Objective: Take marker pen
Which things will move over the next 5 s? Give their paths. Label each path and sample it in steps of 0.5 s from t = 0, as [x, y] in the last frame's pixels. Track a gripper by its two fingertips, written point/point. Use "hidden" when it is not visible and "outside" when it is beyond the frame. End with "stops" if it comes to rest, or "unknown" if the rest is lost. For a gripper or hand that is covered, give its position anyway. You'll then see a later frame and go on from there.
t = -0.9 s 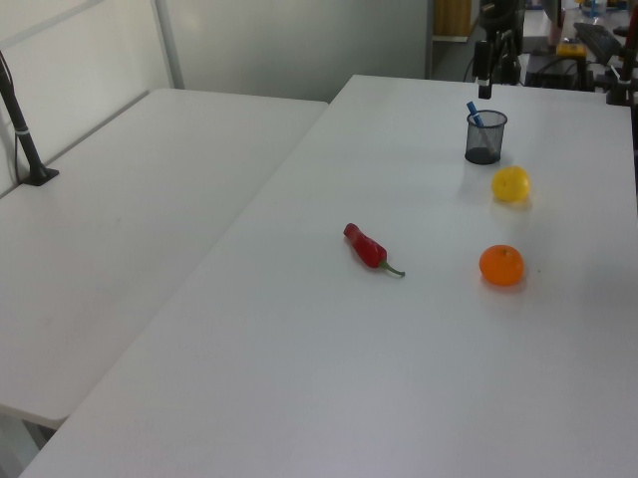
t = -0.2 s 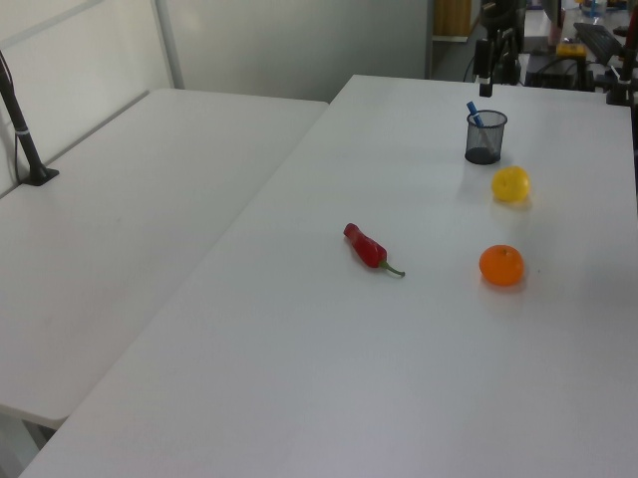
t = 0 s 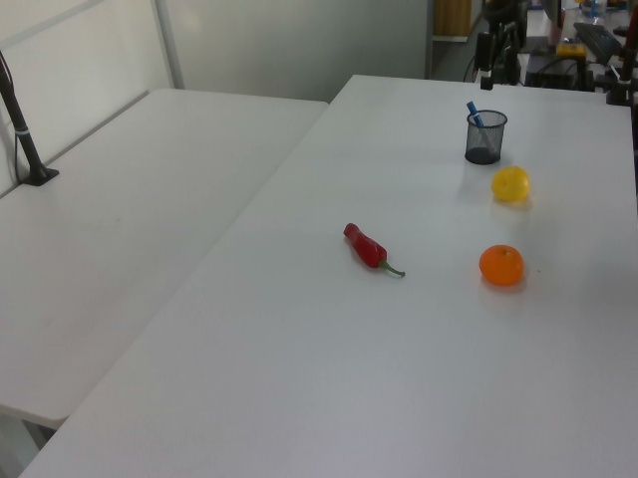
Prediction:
blue and white marker pen: [482, 129] [482, 129] [482, 129] [482, 129] [482, 129] [482, 129] [482, 129] [479, 120] [474, 92] [477, 82] [477, 110]
gripper: [508, 75]/[486, 90] [508, 73]/[486, 88] [498, 60]/[474, 73] [481, 73]/[454, 84] [483, 83]/[457, 94] [487, 99]/[466, 108] [472, 104]/[466, 107] [469, 100]/[465, 102] [464, 59]/[459, 61] [467, 44]/[462, 45] [459, 85]/[455, 86]

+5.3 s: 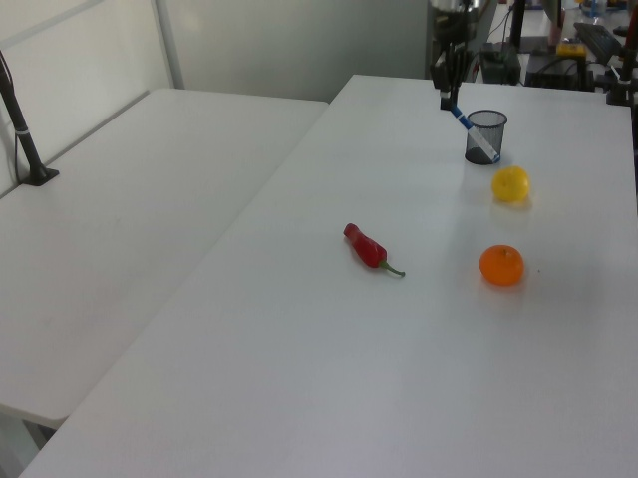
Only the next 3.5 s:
blue and white marker pen: [474, 132] [471, 174] [477, 208] [479, 225] [477, 232] stops
gripper: [450, 107]/[446, 109] [442, 153]/[439, 156] [445, 190]/[443, 194] [446, 213]/[444, 217] [441, 219]/[437, 227] [439, 180]/[426, 204] [459, 119]/[442, 139] [494, 105]/[476, 122]

